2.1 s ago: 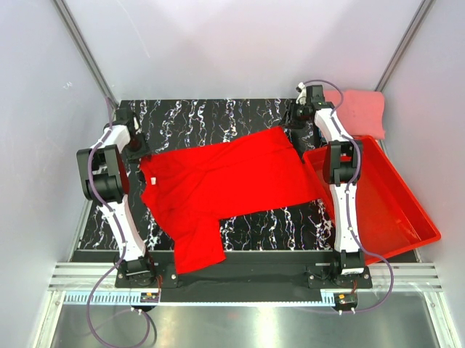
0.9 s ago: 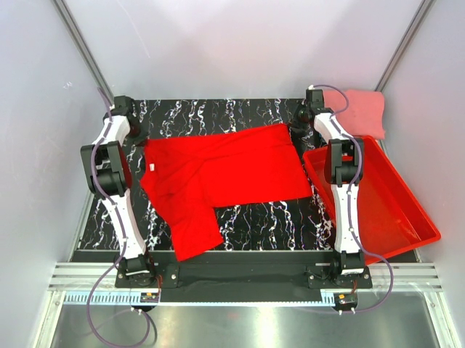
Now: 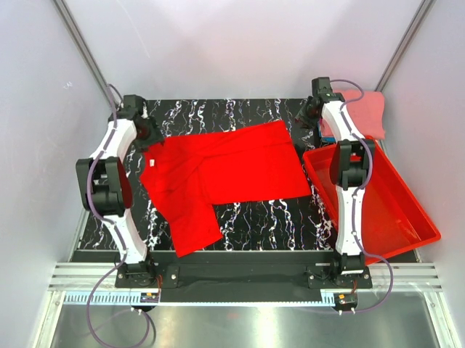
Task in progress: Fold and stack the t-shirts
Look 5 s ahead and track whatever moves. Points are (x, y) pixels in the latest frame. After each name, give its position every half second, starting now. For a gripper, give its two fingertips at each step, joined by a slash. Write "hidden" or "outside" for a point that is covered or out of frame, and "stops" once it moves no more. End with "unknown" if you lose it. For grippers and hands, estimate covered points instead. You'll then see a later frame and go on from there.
robot's left gripper: (150, 151)/(163, 145) (163, 159)/(175, 153) (167, 155)/(178, 148) (167, 153)/(178, 146) stops
robot's right gripper: (295, 123)/(301, 127) (289, 130)/(294, 134) (292, 134)/(297, 138) (289, 136)/(294, 141) (289, 138)/(293, 142) (291, 140)/(291, 140) (291, 139)/(291, 139) (292, 135)/(292, 135) (295, 138)/(295, 138) (297, 146)/(297, 146) (299, 146)/(299, 146)

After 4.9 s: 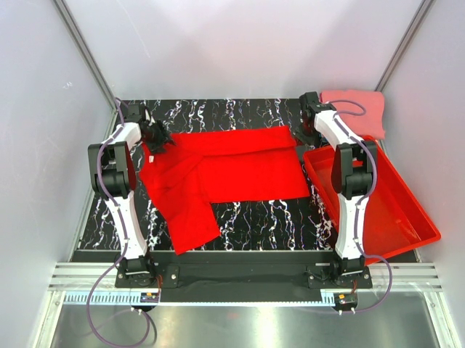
red t-shirt: (217, 175) (217, 175) (216, 173) (216, 169) (216, 167) stops
robot's left gripper: (166, 152)/(175, 145) (167, 151)/(177, 143) (167, 148)/(177, 140) (164, 143)/(174, 134) (165, 138)/(175, 128) (152, 186)/(165, 175) (161, 215)/(173, 204) (168, 233)/(177, 223) (166, 234)/(176, 224) (166, 234)/(176, 224) (165, 235)/(174, 227)
robot's right gripper: (299, 145)/(299, 145) (295, 130)/(299, 133) (280, 132)/(283, 134) (284, 124)/(287, 127) (287, 118)/(293, 123) (258, 139)/(270, 142) (230, 197)/(242, 196) (218, 223)/(228, 221) (212, 223)/(219, 222) (210, 218)/(210, 218) (208, 216)/(208, 216)

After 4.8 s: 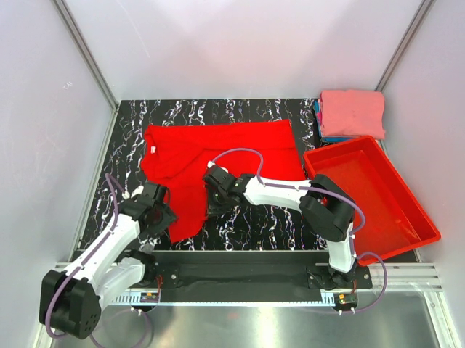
red t-shirt: (216, 165) (216, 165) (216, 165) (216, 164) (217, 162) (217, 161) (217, 161) (217, 160) (218, 156) (219, 151) (219, 149)
robot's left gripper: (163, 232)/(174, 222) (166, 241)/(174, 233) (174, 234)/(174, 234) (173, 207)/(173, 207) (164, 201)/(164, 201) (164, 193)/(164, 193) (165, 192)/(165, 192) (165, 191)/(165, 191) (159, 166)/(159, 166) (150, 143)/(150, 143) (149, 140)/(149, 140)
robot's right gripper: (208, 216)/(208, 216) (209, 216)/(209, 216) (208, 216)/(208, 216) (236, 194)/(247, 195) (299, 178)/(306, 184) (301, 181)/(307, 186) (301, 185)/(306, 190) (303, 187)/(303, 187) (303, 170)/(303, 170) (297, 155)/(297, 155) (296, 148)/(296, 148)

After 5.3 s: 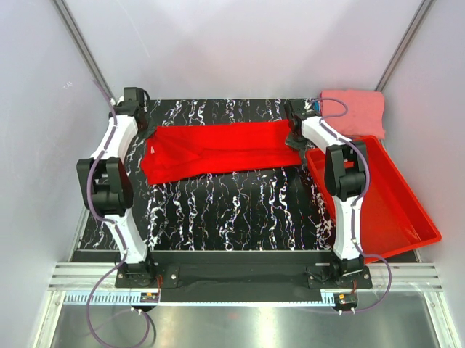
robot's left gripper: (152, 136)/(152, 136) (156, 136)/(156, 136) (156, 131)/(156, 131) (158, 132)/(158, 132) (161, 129)/(161, 129) (165, 128)/(165, 128) (167, 134)/(167, 134) (166, 135)/(166, 135) (166, 133)/(166, 133) stops
robot's right gripper: (295, 151)/(295, 151) (296, 150)/(296, 150) (296, 147)/(296, 147) (283, 140)/(292, 143) (225, 132)/(236, 134) (197, 143)/(207, 142) (181, 150)/(188, 143) (177, 159)/(182, 150) (170, 162)/(173, 155) (172, 158)/(172, 158) (177, 152)/(177, 152)

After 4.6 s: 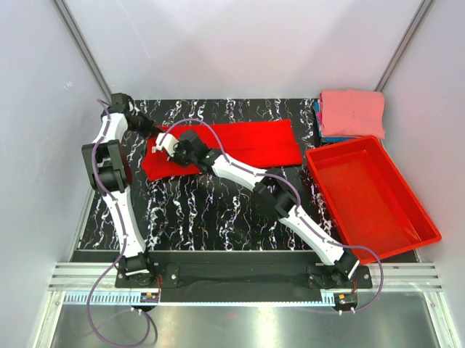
robot's left gripper: (166, 133)/(166, 133) (165, 128)/(165, 128) (166, 119)/(166, 119) (169, 110)/(169, 110) (173, 122)/(173, 122) (169, 130)/(169, 130) (175, 144)/(175, 144) (163, 158)/(172, 152) (180, 133)/(187, 127) (183, 147)/(190, 141) (173, 146)/(182, 139)
robot's right gripper: (172, 158)/(172, 158) (179, 148)/(179, 148) (178, 154)/(181, 148) (180, 148)/(182, 144) (191, 139)/(195, 134) (202, 126)/(207, 122) (209, 133)/(214, 129) (212, 138)/(216, 134) (221, 136)/(225, 134) (227, 137)/(230, 136) (235, 145)/(237, 144)

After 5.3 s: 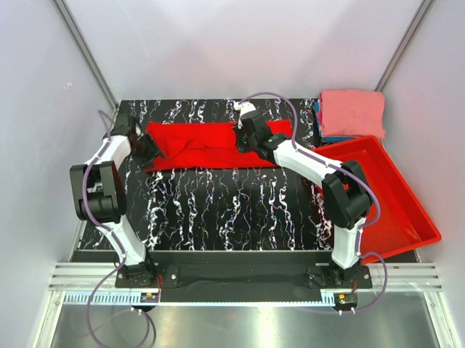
red t-shirt: (221, 146) (222, 145) (219, 141) (217, 140) (216, 154) (212, 160) stops
robot's left gripper: (156, 167)/(165, 159) (151, 168)/(156, 164) (145, 141)/(152, 134) (141, 135)/(150, 127) (149, 162)/(158, 153) (152, 151)/(162, 142) (155, 141)/(162, 134) (157, 138)/(162, 133) (161, 132)/(161, 131) (161, 130)/(162, 129) (160, 131)/(165, 124)
robot's right gripper: (237, 144)/(239, 144) (247, 147)/(248, 147) (259, 156)/(260, 156) (274, 172)/(274, 172) (248, 207)/(249, 207) (243, 198)/(248, 197) (251, 206)/(255, 204) (255, 204)/(261, 202) (254, 206)/(255, 205) (256, 210)/(256, 210) (253, 206)/(256, 206)

